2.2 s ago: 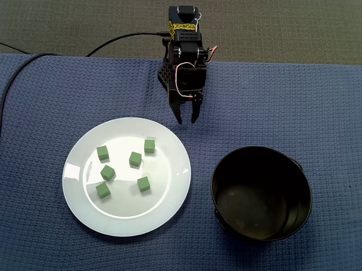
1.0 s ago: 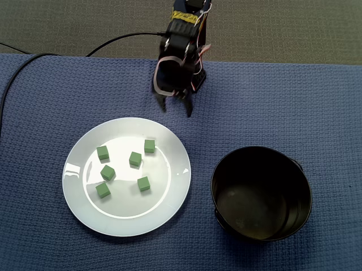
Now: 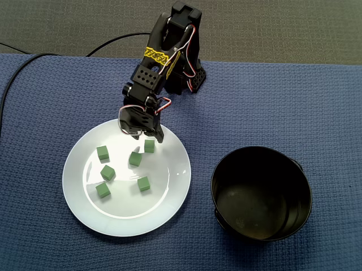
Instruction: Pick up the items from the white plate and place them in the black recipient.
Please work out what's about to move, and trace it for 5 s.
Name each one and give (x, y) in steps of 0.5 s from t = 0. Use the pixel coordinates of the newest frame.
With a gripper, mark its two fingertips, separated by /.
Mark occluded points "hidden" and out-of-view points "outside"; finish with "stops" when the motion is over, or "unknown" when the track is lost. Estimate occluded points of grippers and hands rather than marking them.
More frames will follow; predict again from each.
green cube: (149, 146) (148, 146) (151, 144) (184, 140) (257, 172) (260, 214) stops
gripper: (137, 141)/(149, 145) (140, 147)/(148, 150) (141, 148)/(143, 149) (173, 135)/(174, 135) (252, 171)/(254, 172) (245, 180)/(262, 190) (186, 149)/(208, 158) (140, 140)/(161, 148) (128, 152)/(147, 159) (119, 158)/(136, 165) (117, 162)/(125, 166)

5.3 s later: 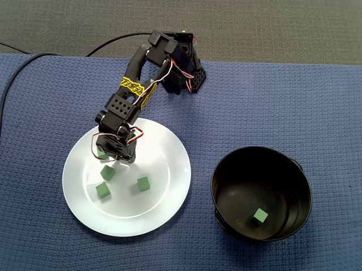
green cube: hidden hidden (200, 153) (255, 178) (249, 186) stops
green cube: (144, 183) (144, 183) (144, 183) (144, 183) (144, 183) (144, 183) (144, 183) (144, 183) (140, 181) (135, 179) (218, 156)
gripper: (118, 161)/(120, 162) (125, 147)/(126, 149) (197, 156)/(198, 157) (249, 184)/(251, 185) (225, 173)/(248, 178) (132, 177)/(159, 180) (129, 185)/(156, 187) (129, 190)/(151, 192) (132, 190)/(135, 191) (128, 182)/(130, 183) (222, 154)/(224, 154)

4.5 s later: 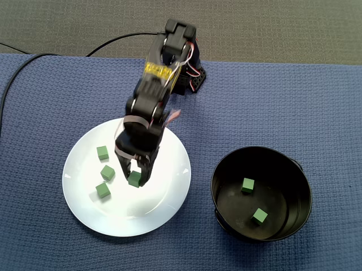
green cube: (135, 179) (218, 156) (273, 176) (272, 196) (270, 211) stops
green cube: (102, 152) (102, 152) (102, 152) (102, 152) (102, 152) (102, 152) (102, 152) (96, 152) (129, 159) (187, 171) (246, 182)
gripper: (128, 182)/(130, 183) (222, 154)/(224, 154) (268, 174)/(275, 177) (193, 145)/(226, 153) (82, 136)/(117, 146) (77, 152)/(110, 162) (84, 156)/(103, 162) (85, 156)/(87, 157) (75, 151)/(76, 152) (188, 164)/(190, 164) (256, 182)/(258, 183)

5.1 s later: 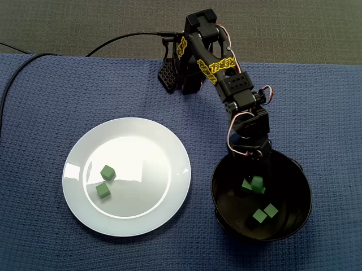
green cube: (258, 185) (261, 204) stops
green cube: (107, 173) (107, 173) (107, 173) (107, 173) (106, 173) (105, 173) (99, 171) (96, 161) (173, 160) (238, 168) (240, 187)
gripper: (254, 184)/(257, 185) (197, 161)/(216, 170) (110, 156)/(126, 170) (106, 167)/(121, 180) (94, 167)/(110, 180) (91, 170)/(107, 181) (90, 173)/(98, 179) (96, 165)/(97, 167) (140, 156)/(141, 158) (240, 169)/(241, 170) (234, 181)/(243, 187)

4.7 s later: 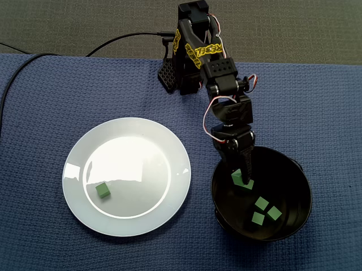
green cube: (257, 219) (260, 221) (262, 223) stops
green cube: (239, 177) (242, 194) (244, 210) (247, 223) stops
green cube: (103, 190) (103, 190) (103, 190) (103, 190) (103, 190) (102, 190) (90, 183) (147, 183) (204, 184) (261, 185) (262, 180)
gripper: (237, 178)/(238, 179) (214, 175)/(228, 188) (115, 167)/(121, 187) (100, 169)/(109, 189) (97, 179)/(106, 197) (94, 182)/(99, 193) (88, 180)/(89, 182) (115, 160)/(115, 161) (245, 167)/(246, 167) (247, 179)/(259, 182) (219, 134)/(238, 130)

